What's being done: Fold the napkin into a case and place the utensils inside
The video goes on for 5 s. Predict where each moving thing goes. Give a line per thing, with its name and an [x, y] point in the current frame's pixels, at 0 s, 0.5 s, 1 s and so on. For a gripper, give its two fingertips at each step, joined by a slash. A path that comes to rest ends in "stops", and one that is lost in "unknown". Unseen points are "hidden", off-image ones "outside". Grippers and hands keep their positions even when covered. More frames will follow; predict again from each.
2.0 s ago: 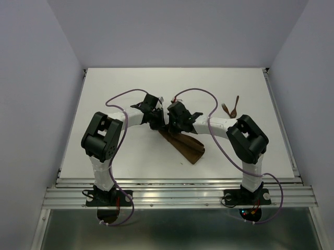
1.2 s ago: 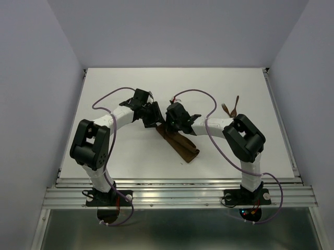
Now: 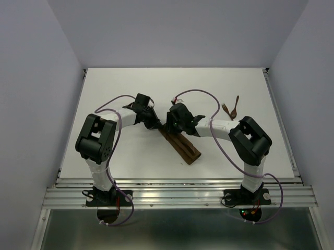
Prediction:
robot's left gripper: [163, 127]/[163, 127] [161, 129]/[162, 128] [154, 129]/[156, 127] [153, 128]/[155, 126] [149, 127]/[154, 123] [151, 129]/[157, 126] [155, 134]/[159, 132] [157, 133]/[157, 133] [159, 127]/[159, 127] stops
robot's right gripper: [165, 129]/[170, 129] [165, 129]/[169, 128] [163, 129]/[167, 129] [164, 128]/[167, 128] [159, 132]/[161, 132] [158, 134]/[160, 134] [158, 134]/[160, 134] [159, 133]/[163, 133] [179, 141]/[187, 139] [182, 144]/[187, 143] [182, 150]/[185, 149]

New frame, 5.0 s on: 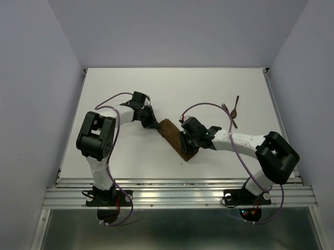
robot's left gripper: [160, 127]/[160, 127] [161, 126]/[161, 126] [161, 126]/[161, 126] [161, 126]/[161, 126] [162, 126]/[162, 126] [163, 123]/[163, 123] [163, 121]/[163, 121] [163, 118]/[163, 118] [155, 115]/[164, 112] [155, 126]/[155, 126] [167, 142]/[167, 142]
robot's right gripper: [182, 150]/[185, 149] [181, 152]/[185, 150] [184, 150]/[184, 150] [185, 149]/[186, 149] [185, 147]/[185, 147] [184, 145]/[184, 145] [182, 145]/[182, 145] [177, 146]/[177, 146] [173, 148]/[173, 148] stops

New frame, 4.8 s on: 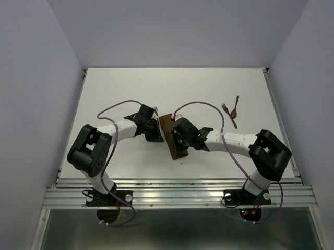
robot's left gripper: [163, 140]/[163, 140] [171, 144]/[171, 144] [170, 145]/[170, 145] [165, 137]/[165, 137] [170, 117]/[170, 117] [168, 124]/[168, 124] [166, 129]/[166, 129] [156, 110]/[157, 109] [130, 118]/[133, 116] stops
robot's right gripper: [173, 148]/[173, 148] [171, 146]/[171, 146] [173, 146]/[173, 146] [173, 147]/[179, 145] [178, 142]/[178, 142] [184, 153]/[184, 153] [192, 150]/[192, 150] [172, 132]/[176, 130] [158, 126]/[166, 124] [157, 128]/[166, 126] [160, 129]/[163, 129]

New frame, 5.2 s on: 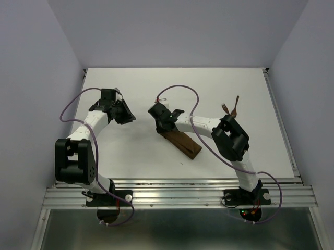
brown napkin: [178, 139] [180, 141] [184, 141] [184, 141] [185, 141] stops
robot's left gripper: [133, 120]/[135, 118] [137, 122]/[140, 121] [155, 130]/[157, 130] [165, 130]/[165, 130] [168, 127]/[168, 127] [167, 129]/[167, 129] [167, 131]/[171, 131] [169, 129]/[173, 129] [171, 132]/[173, 132] [172, 131]/[172, 131] [173, 128]/[173, 128]
robot's right gripper: [161, 129]/[161, 129] [163, 129]/[163, 129] [168, 127]/[168, 127] [167, 127]/[167, 127] [170, 126]/[170, 126] [173, 127]/[173, 127] stops

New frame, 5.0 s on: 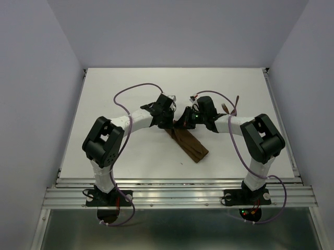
brown napkin: [187, 142] [187, 142] [188, 143] [189, 143] [189, 143] [189, 143] [190, 143] [191, 144] [193, 144] [195, 145] [195, 146]
robot's left gripper: [173, 128]/[173, 128] [173, 128]/[173, 128] [169, 129]/[174, 129] [173, 131]/[174, 131] [171, 131]/[175, 131] [172, 132]/[175, 132] [171, 133]/[176, 134] [175, 134]/[175, 134] [177, 133]/[177, 133] stops
robot's right gripper: [173, 126]/[173, 126] [174, 128]/[174, 128] [174, 128]/[174, 128] [175, 128]/[175, 128] [175, 127]/[175, 127] [175, 126]/[175, 126] [176, 127]/[176, 127] [176, 127]/[176, 127] [178, 130]/[178, 130] [180, 132]/[180, 132] [183, 134]/[183, 134]

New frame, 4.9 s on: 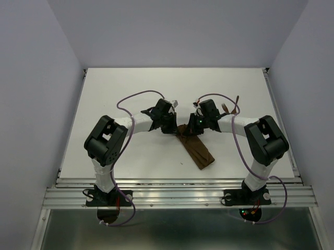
robot's right gripper: [183, 134]/[183, 134] [184, 133]/[184, 133] [186, 131]/[186, 131] [187, 134]/[187, 134] [183, 134]/[183, 134] [185, 132]/[185, 132] [188, 135]/[188, 135] [189, 137]/[189, 137] [184, 136]/[184, 136] [180, 133]/[180, 133] [180, 133]/[180, 133]

